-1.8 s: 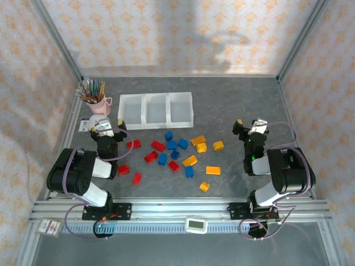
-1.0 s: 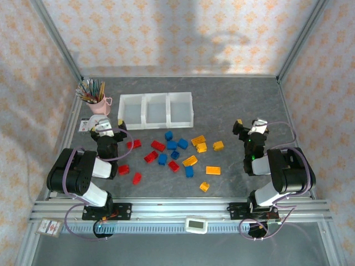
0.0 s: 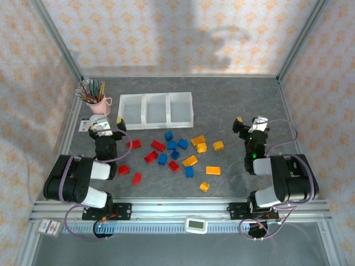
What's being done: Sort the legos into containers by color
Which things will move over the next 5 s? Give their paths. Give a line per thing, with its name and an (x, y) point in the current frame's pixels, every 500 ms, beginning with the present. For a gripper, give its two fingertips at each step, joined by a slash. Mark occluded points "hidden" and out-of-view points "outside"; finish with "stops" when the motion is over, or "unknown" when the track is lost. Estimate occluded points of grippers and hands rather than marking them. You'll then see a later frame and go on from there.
robot's left gripper: (96, 122)/(116, 117) (89, 115)/(106, 105) (108, 120)/(123, 109) (148, 129)/(165, 123) (158, 133)/(174, 126) (164, 130)/(178, 125) (165, 132)/(177, 128) (166, 132)/(174, 129) (166, 128)/(172, 126) (147, 112)/(152, 109) (132, 94)/(138, 91)
robot's right gripper: (238, 119)/(259, 117) (244, 104)/(265, 107) (230, 112)/(249, 115) (203, 128)/(221, 125) (197, 133)/(214, 128) (197, 134)/(214, 129) (196, 132)/(213, 128) (196, 132)/(213, 127) (196, 132)/(213, 127) (185, 129)/(202, 122) (180, 125)/(196, 118)

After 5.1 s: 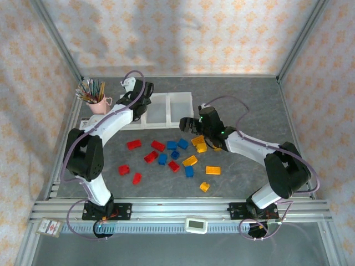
blue lego brick: (183, 144) (183, 144) (183, 144) (183, 144) hidden hidden hidden hidden hidden (135, 110) (136, 108)
robot's left gripper: (133, 96)/(138, 93) (125, 104)/(135, 99) (128, 98)/(140, 92) (172, 126)/(186, 125) (181, 137)/(193, 139) (180, 138)/(191, 140) (182, 138)/(190, 140) (176, 122)/(184, 122) (136, 101)/(142, 98) (126, 101)/(135, 96) (124, 99)/(136, 93)
robot's right gripper: (180, 124)/(197, 118) (180, 125)/(197, 118) (188, 120)/(206, 114) (205, 132)/(223, 128) (209, 135)/(227, 132) (209, 137)/(227, 134) (209, 137)/(227, 134) (205, 130)/(223, 126) (189, 129)/(205, 123) (187, 126)/(203, 120) (186, 125)/(203, 119)

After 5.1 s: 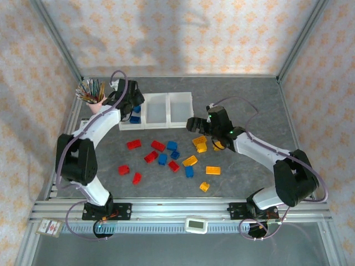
blue lego brick: (172, 146) hidden hidden hidden hidden hidden hidden hidden hidden (128, 111) (128, 111)
robot's left gripper: (126, 100)/(138, 93) (157, 128)/(171, 126) (166, 141)/(180, 142) (170, 142)/(181, 143) (172, 142)/(179, 143) (156, 118)/(163, 116) (128, 102)/(135, 98) (123, 101)/(134, 95) (131, 103)/(143, 97) (153, 137)/(166, 135) (162, 155)/(174, 155)
robot's right gripper: (187, 125)/(204, 119) (200, 136)/(216, 131) (200, 140)/(217, 134) (200, 140)/(217, 134) (200, 139)/(216, 134) (194, 133)/(210, 126) (184, 128)/(200, 121) (184, 126)/(200, 120) (185, 127)/(201, 120) (188, 143)/(203, 134) (190, 149)/(204, 140)

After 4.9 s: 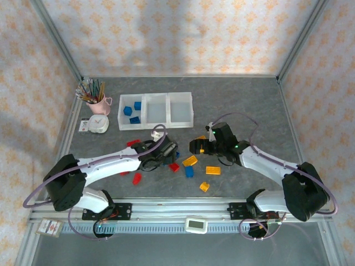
robot's left gripper: (161, 153)/(173, 153) (160, 158)/(171, 158) (160, 156)/(168, 156) (161, 148)/(167, 148) (131, 117)/(136, 114) (129, 106)/(137, 103) (127, 104)/(137, 100) (144, 119)/(156, 116) (166, 142)/(179, 142) (172, 148)/(183, 149) (174, 150)/(181, 151)
robot's right gripper: (189, 149)/(204, 140) (190, 151)/(205, 142) (191, 150)/(205, 141) (189, 146)/(204, 137) (180, 134)/(194, 126) (178, 132)/(193, 123) (178, 130)/(193, 121) (185, 135)/(200, 127) (195, 145)/(211, 139) stops

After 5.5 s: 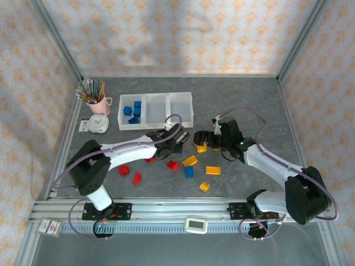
robot's left gripper: (173, 141)/(179, 142) (134, 115)/(140, 113) (126, 107)/(133, 104) (123, 104)/(133, 100) (150, 124)/(162, 122) (173, 154)/(185, 154) (183, 168)/(194, 169) (188, 170)/(198, 170) (190, 169)/(196, 169) (172, 143)/(178, 142) (130, 110)/(136, 108)
robot's right gripper: (193, 140)/(208, 132) (180, 133)/(194, 124) (179, 132)/(193, 123) (179, 129)/(194, 120) (192, 134)/(208, 126) (200, 149)/(216, 144) (203, 150)/(220, 146) (205, 150)/(222, 146) (204, 150)/(220, 146) (196, 141)/(211, 135) (182, 133)/(197, 126)

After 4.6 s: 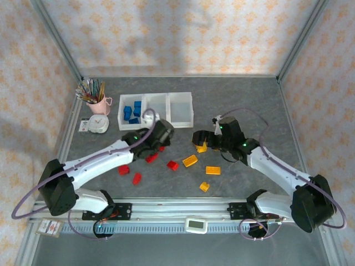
robot's left gripper: (159, 132)/(165, 131) (126, 110)/(132, 108) (127, 105)/(135, 102) (124, 103)/(134, 100) (159, 122)/(171, 122) (183, 152)/(193, 158) (189, 155)/(200, 162) (189, 152)/(198, 159) (190, 156)/(195, 159) (185, 139)/(191, 141) (153, 100)/(158, 99)
robot's right gripper: (192, 140)/(207, 133) (181, 132)/(196, 125) (182, 130)/(197, 123) (184, 131)/(199, 125) (200, 138)/(217, 134) (206, 147)/(223, 144) (207, 146)/(224, 144) (207, 146)/(224, 144) (207, 146)/(224, 144) (203, 140)/(219, 135) (185, 131)/(200, 124)

